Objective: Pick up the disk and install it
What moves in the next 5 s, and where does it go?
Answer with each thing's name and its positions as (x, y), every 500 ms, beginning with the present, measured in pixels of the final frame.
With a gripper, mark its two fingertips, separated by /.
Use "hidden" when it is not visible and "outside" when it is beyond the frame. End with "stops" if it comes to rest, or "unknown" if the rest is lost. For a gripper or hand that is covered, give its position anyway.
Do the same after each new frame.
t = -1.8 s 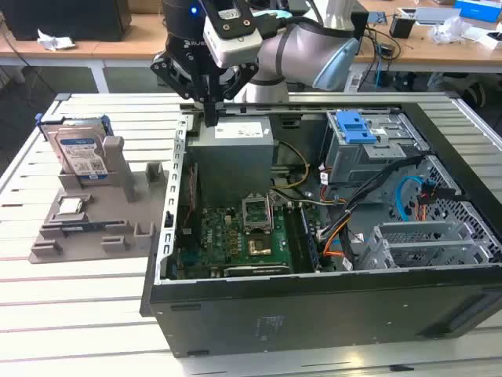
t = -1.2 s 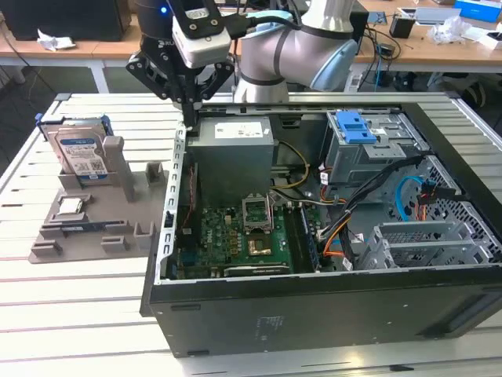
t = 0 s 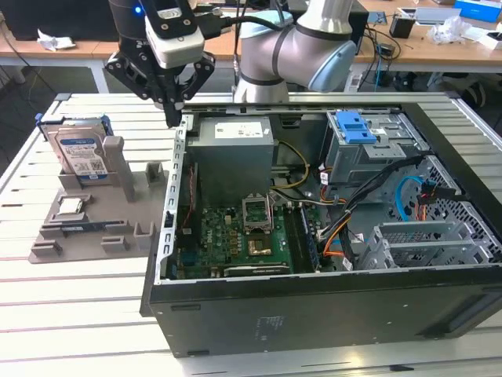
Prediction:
black two-finger gripper: (171, 126)/(177, 126) (163, 126)/(169, 126) (156, 127)/(163, 126) (151, 127)/(157, 126) (143, 127)/(150, 126) (136, 127)/(143, 126) (128, 128)/(135, 127) (122, 128)/(128, 127) (113, 128)/(119, 127) (104, 128)/(111, 127) (96, 128)/(102, 127)

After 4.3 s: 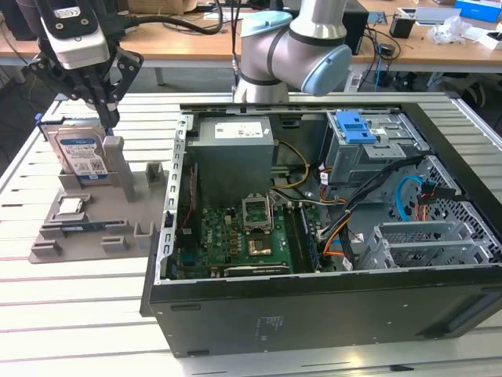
black two-finger gripper: (107, 128)/(114, 127) (99, 128)/(106, 127) (91, 128)/(98, 127) (83, 128)/(90, 127) (75, 128)/(81, 127) (66, 128)/(72, 127) (56, 128)/(62, 127) (46, 129)/(52, 127) (37, 128)/(43, 127) (33, 125)/(39, 124) (28, 121)/(35, 119)

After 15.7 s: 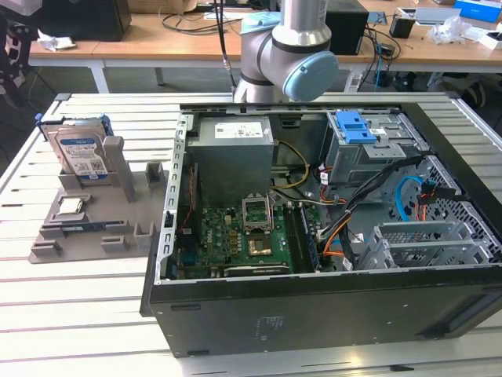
black two-finger gripper: (16, 108)/(22, 107) (17, 108)/(22, 107) (17, 108)/(22, 107) (17, 107)/(22, 107) (17, 107)/(22, 107) (17, 106)/(22, 107) (17, 105)/(22, 107) (16, 104)/(23, 106) (15, 103)/(23, 106) (14, 102)/(24, 106) (7, 99)/(28, 105)

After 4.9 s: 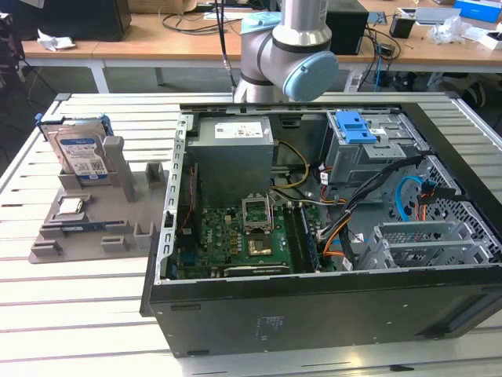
black two-finger gripper: (8, 99)/(27, 105) (5, 97)/(29, 103) (5, 95)/(31, 100) (6, 93)/(34, 97) (9, 92)/(36, 94) (11, 91)/(39, 91) (14, 90)/(41, 89) (17, 89)/(43, 86) (20, 88)/(45, 83) (24, 88)/(47, 80) (27, 87)/(50, 77)

